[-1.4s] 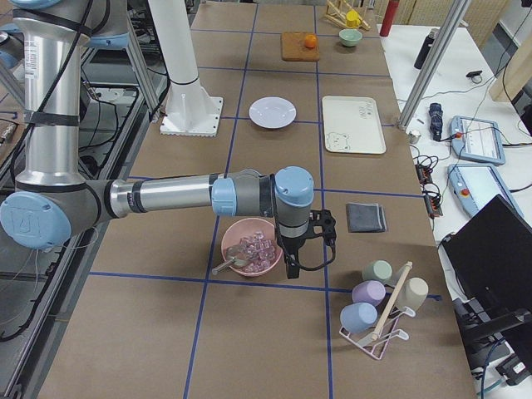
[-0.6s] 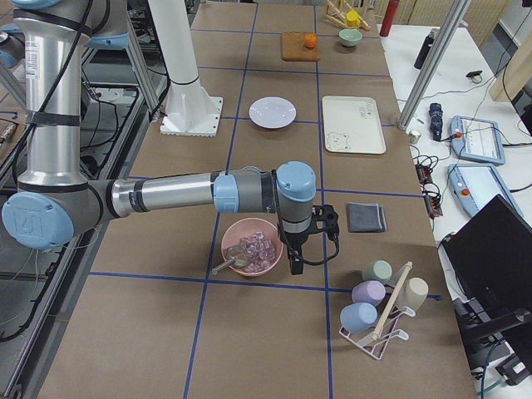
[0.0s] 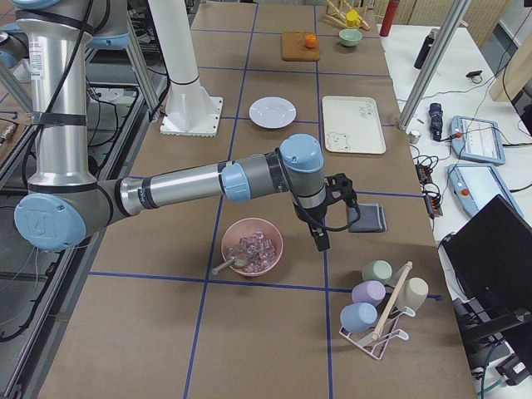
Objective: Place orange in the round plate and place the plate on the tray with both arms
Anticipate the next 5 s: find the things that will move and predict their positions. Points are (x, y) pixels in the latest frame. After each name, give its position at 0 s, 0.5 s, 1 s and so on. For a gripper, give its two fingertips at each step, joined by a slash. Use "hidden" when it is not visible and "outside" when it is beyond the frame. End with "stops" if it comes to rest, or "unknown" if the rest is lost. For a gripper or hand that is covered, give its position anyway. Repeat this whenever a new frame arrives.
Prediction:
orange: (310, 41) (310, 41) (310, 41) (310, 41) (310, 41) (310, 41) (310, 41) (310, 41) (313, 37) (300, 58) (291, 74)
robot's left gripper: outside outside outside (311, 3)/(309, 10) (309, 19)/(307, 27) (310, 32)/(309, 40) (310, 38)/(308, 46) (310, 41)/(308, 47) (312, 36)/(312, 42) (301, 55)/(303, 63) (281, 83)/(284, 92)
robot's right gripper: (318, 215)/(332, 240) (320, 203)/(336, 227) (322, 172)/(334, 196) (312, 151)/(318, 173) (305, 148)/(309, 168) (305, 149)/(309, 169) (305, 149)/(309, 170) (305, 149)/(309, 170) (305, 148)/(309, 169) (306, 142)/(308, 162) (309, 129)/(305, 150)

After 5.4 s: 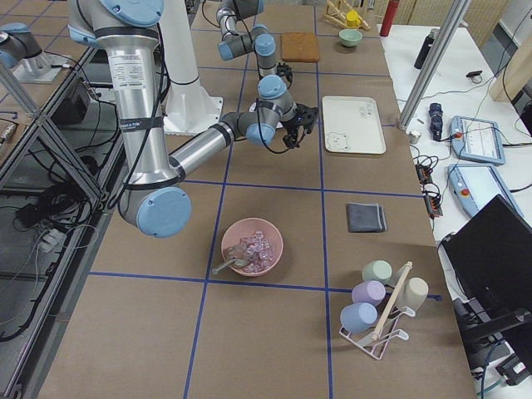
orange: hidden hidden hidden hidden (270, 115) (270, 115) (270, 115) (270, 115) (273, 114) (279, 112) (291, 105)
white round plate: (273, 112) (273, 112) (273, 112) (273, 112) (273, 112) (273, 112) (273, 112) (273, 112) (275, 111) (280, 109) (289, 102)
robot's left gripper: (270, 101)/(273, 110) (268, 109)/(271, 118) (270, 106)/(274, 118) (284, 73)/(286, 84) (304, 37)/(303, 48) (315, 8)/(311, 18) outside outside outside outside outside
robot's right gripper: (306, 127)/(298, 146) (304, 126)/(295, 146) (301, 122)/(293, 141) (292, 115)/(282, 134) (274, 110)/(263, 128) (261, 109)/(250, 125) (261, 109)/(250, 125) (265, 116)/(256, 128) (267, 118)/(261, 126) (268, 118)/(266, 121) (280, 113)/(279, 114)

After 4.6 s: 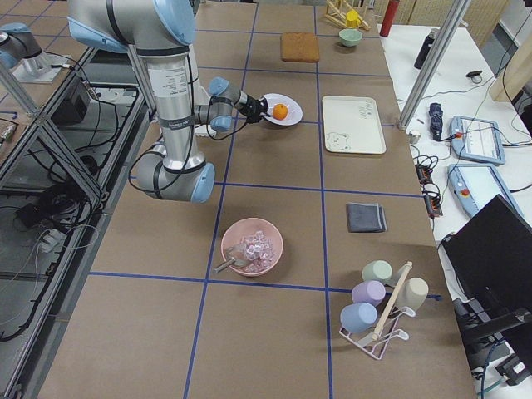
orange: (280, 111) (293, 103) (306, 95) (331, 93) (349, 99) (359, 110) (367, 118) stops
white round plate: (280, 109) (290, 101) (300, 94) (324, 90) (343, 97) (353, 109) (361, 118) stops
robot's right gripper: (269, 117)/(267, 120) (282, 112)/(281, 113) (294, 99)/(293, 100) (317, 94)/(316, 95) (346, 103)/(346, 104) (350, 116)/(348, 118) (336, 102)/(326, 117) (333, 107)/(327, 123) (343, 134)/(345, 152) (333, 198)/(341, 221) (305, 235)/(310, 262)

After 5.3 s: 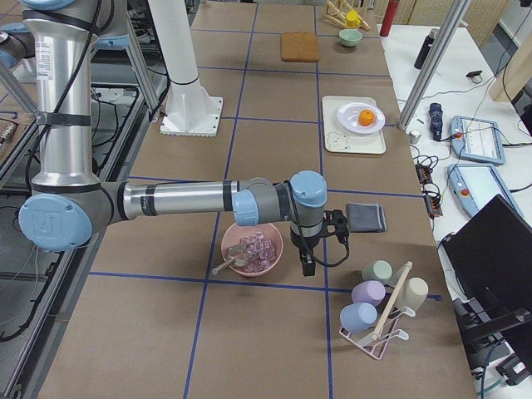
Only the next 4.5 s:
robot's right gripper: (301, 245)/(306, 273) (293, 255)/(298, 283) (287, 260)/(292, 288) (287, 260)/(291, 289) (285, 261)/(290, 289) (286, 260)/(290, 288) (283, 259)/(287, 287) (284, 253)/(290, 281) stops

